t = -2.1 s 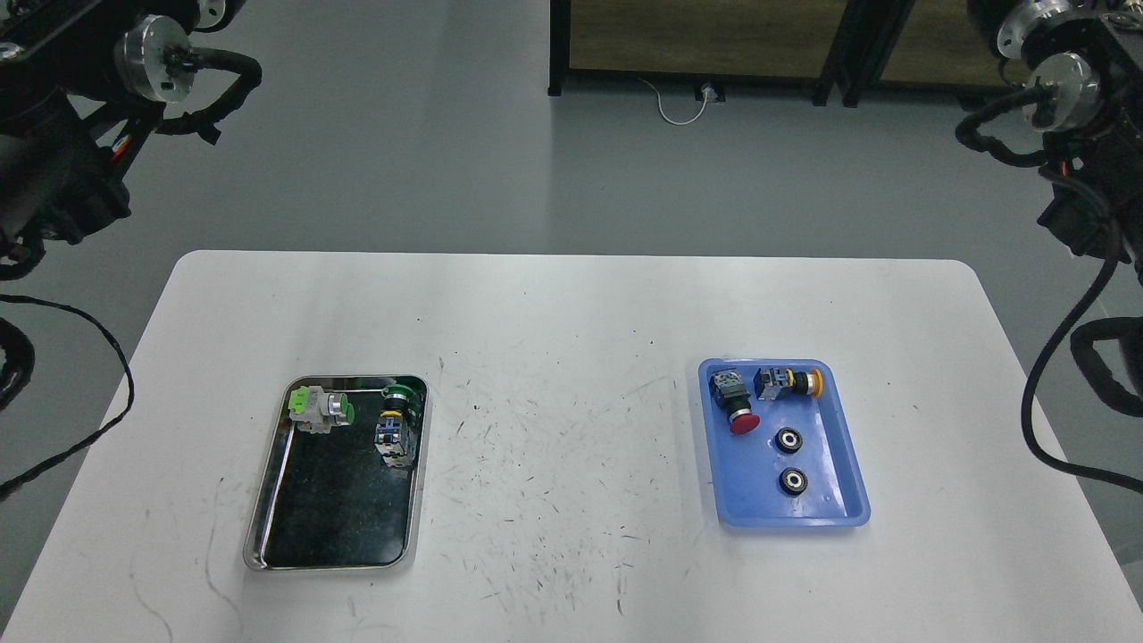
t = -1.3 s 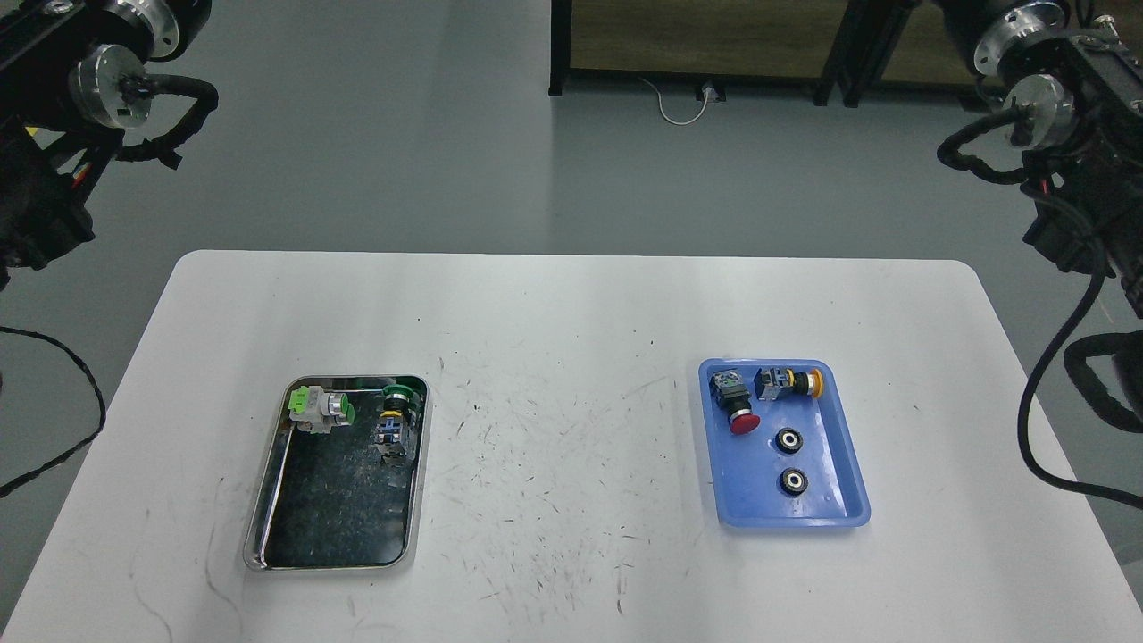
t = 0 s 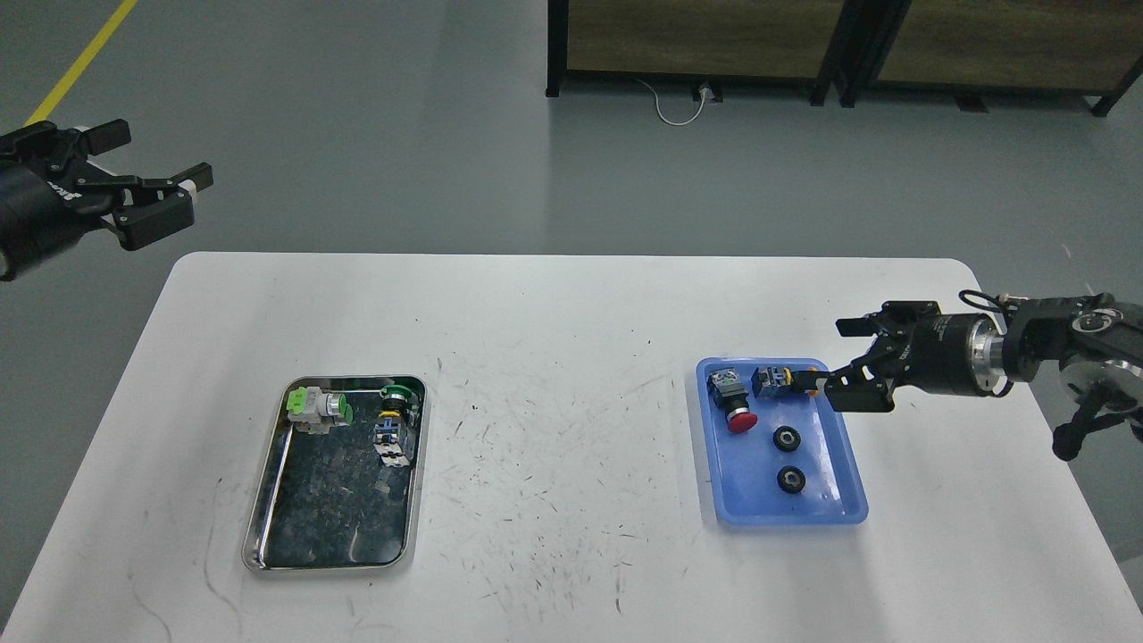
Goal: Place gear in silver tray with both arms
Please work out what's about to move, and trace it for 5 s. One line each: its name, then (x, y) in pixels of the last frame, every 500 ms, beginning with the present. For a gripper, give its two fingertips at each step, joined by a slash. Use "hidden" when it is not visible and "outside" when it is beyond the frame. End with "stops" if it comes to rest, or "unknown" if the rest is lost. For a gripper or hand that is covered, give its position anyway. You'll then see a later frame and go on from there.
small black gear: (788, 439) (788, 439) (788, 439) (788, 439) (787, 440) (782, 425) (762, 382) (643, 402) (561, 470) (548, 470) (543, 468)
robot's left gripper: (178, 125)/(183, 203) (123, 82)/(136, 165) (107, 68)/(122, 154) (100, 66)/(117, 151) (90, 63)/(107, 149) (74, 60)/(91, 147) (76, 64)/(92, 151) (86, 73)/(100, 158) (72, 76)/(85, 161) (64, 73)/(77, 159) (56, 73)/(69, 159)
robot's right gripper: (812, 298)/(837, 357) (816, 392)/(852, 445) (798, 393)/(829, 441) (787, 392)/(817, 437) (781, 403)/(800, 430) (778, 420)/(785, 430) (771, 352)/(779, 365) (625, 378)/(640, 382) (522, 460)/(539, 459) (522, 450)/(546, 449) (508, 423)/(553, 425)

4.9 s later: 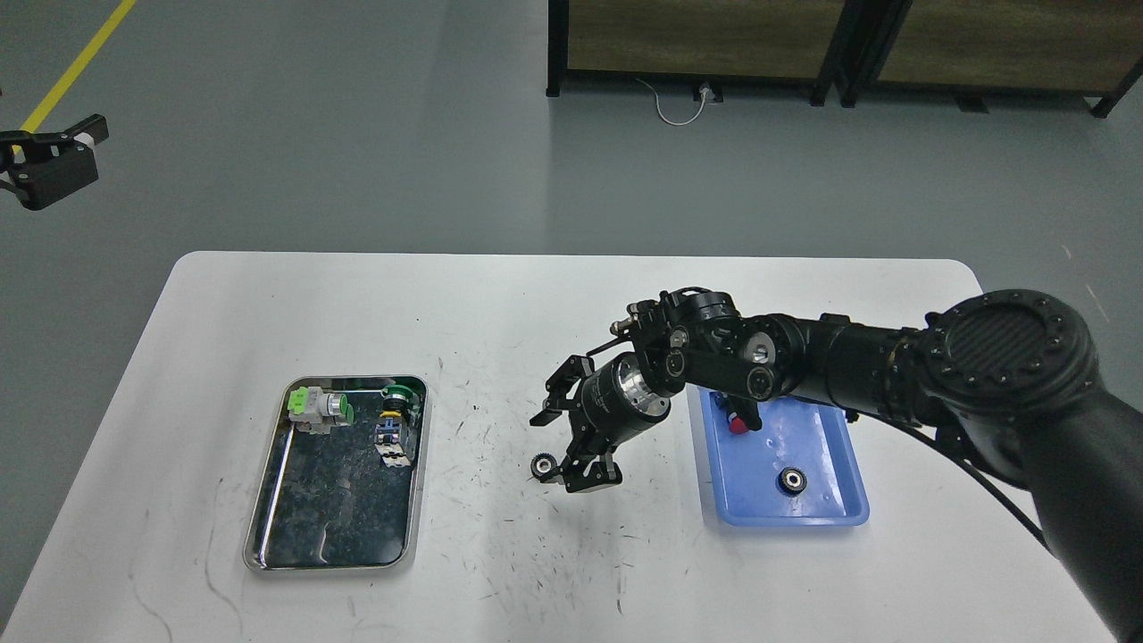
small black gear: (543, 468) (543, 468) (543, 468) (543, 468) (543, 468) (543, 468) (543, 468) (548, 457) (424, 412) (318, 519) (318, 520)
robot's left gripper: (56, 74)/(70, 159) (141, 103)/(149, 182) (432, 298)/(414, 353) (582, 431)/(552, 476) (563, 438)/(531, 480) (554, 454)/(529, 487) (556, 462)/(541, 480) (560, 464)/(552, 473) (427, 413)/(421, 424) (314, 518)/(306, 532) (330, 520)/(322, 535)
robot's right gripper: (510, 428)/(554, 430) (596, 272)/(636, 294) (842, 81)/(859, 130) (873, 73)/(890, 123) (873, 76)/(890, 126) (873, 76)/(890, 126) (875, 84)/(892, 132) (875, 86)/(892, 134) (858, 79)/(876, 128) (755, 156)/(782, 195) (704, 293)/(742, 318)

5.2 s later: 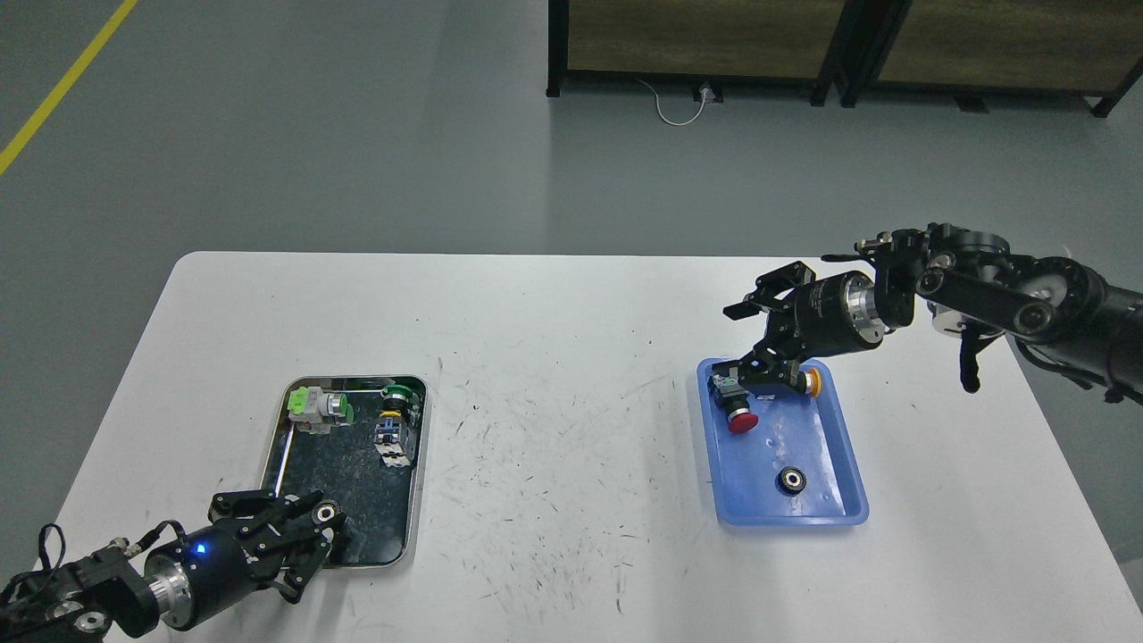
small black gear: (791, 480) (791, 480) (791, 480) (791, 480) (791, 480) (791, 480) (786, 468) (734, 409) (624, 374) (557, 434) (548, 466)
robot's left gripper: (342, 507)/(334, 522) (355, 501)/(337, 533) (349, 464)/(323, 518) (299, 380)/(282, 436) (253, 336)/(240, 395) (250, 331)/(237, 389) (248, 331)/(234, 390) (243, 323)/(231, 382) (204, 271)/(193, 332) (191, 266)/(179, 328) (169, 257)/(157, 320)
robot's right gripper: (702, 314)/(740, 339) (733, 381)/(774, 403) (772, 435)/(816, 458) (762, 440)/(805, 463) (758, 447)/(793, 464) (767, 450)/(796, 464) (771, 454)/(788, 461) (738, 362)/(753, 369) (581, 352)/(598, 354) (510, 424)/(529, 421) (521, 452)/(542, 448)

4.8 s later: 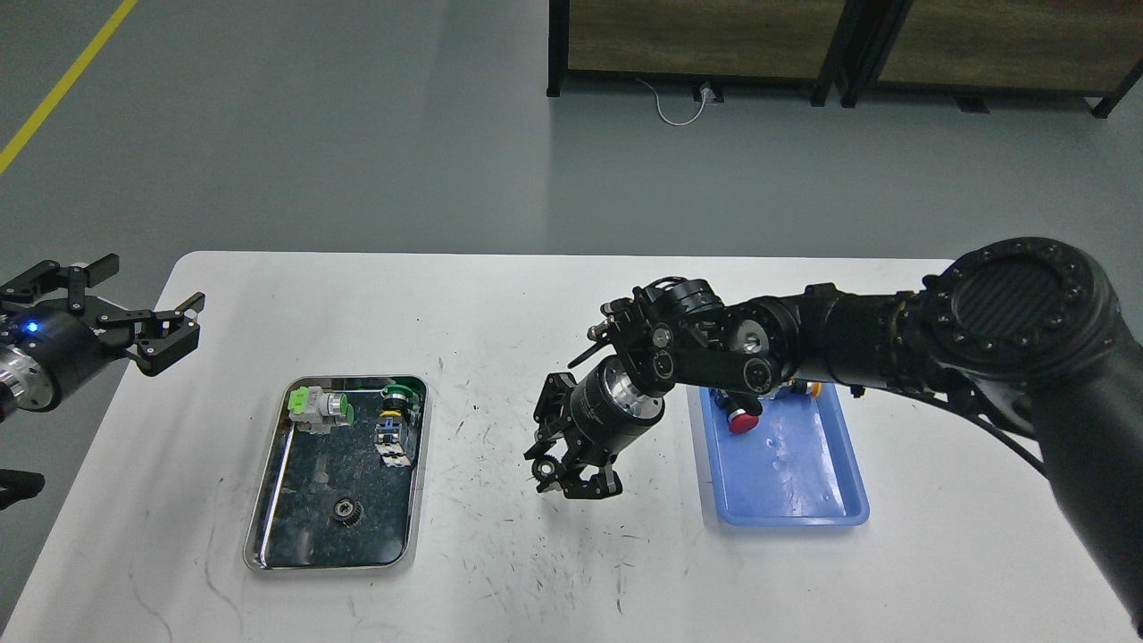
small black gear: (545, 468) (555, 461) (557, 488) (559, 482) stops
robot's left gripper: (171, 258)/(159, 321) (165, 257)/(154, 320) (165, 255)/(153, 319) (174, 236)/(163, 300) (318, 189)/(307, 252) (558, 361)/(526, 402) (605, 452)/(568, 485) (583, 487)/(549, 524) (575, 480)/(548, 514) (575, 483)/(555, 507) (572, 484)/(562, 495)
robot's right gripper: (512, 453)/(532, 450) (522, 445)/(549, 441) (517, 441)/(554, 438) (540, 295)/(585, 312) (795, 50)/(813, 106) outside/(1001, 22) outside/(1012, 39) outside/(1007, 49) stops

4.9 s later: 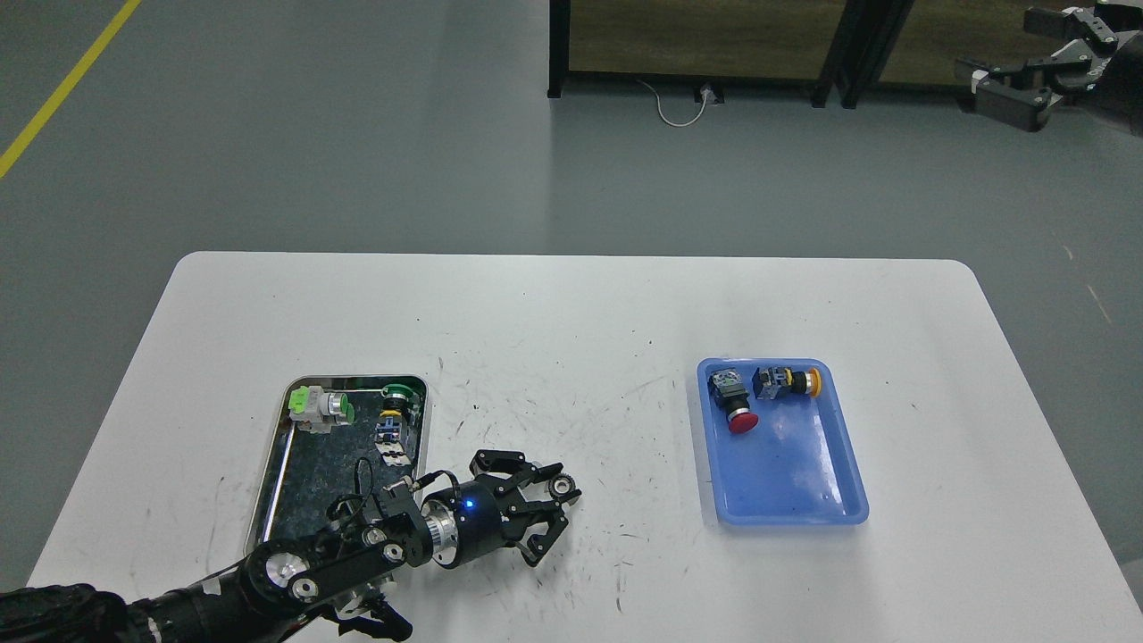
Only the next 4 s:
small black gear: (563, 486) (567, 458) (428, 421) (340, 444) (321, 462) stops
robot's left gripper: (573, 484)/(560, 498) (588, 468)/(580, 478) (423, 385)/(416, 397) (355, 442)/(348, 455) (335, 454)/(322, 478) (310, 410)/(293, 467) (192, 184)/(187, 252) outside/(206, 46) outside
robot's right gripper: outside/(1009, 55) outside/(1010, 57) outside/(988, 54) outside/(942, 60) outside/(925, 64) outside/(926, 64) outside outside outside

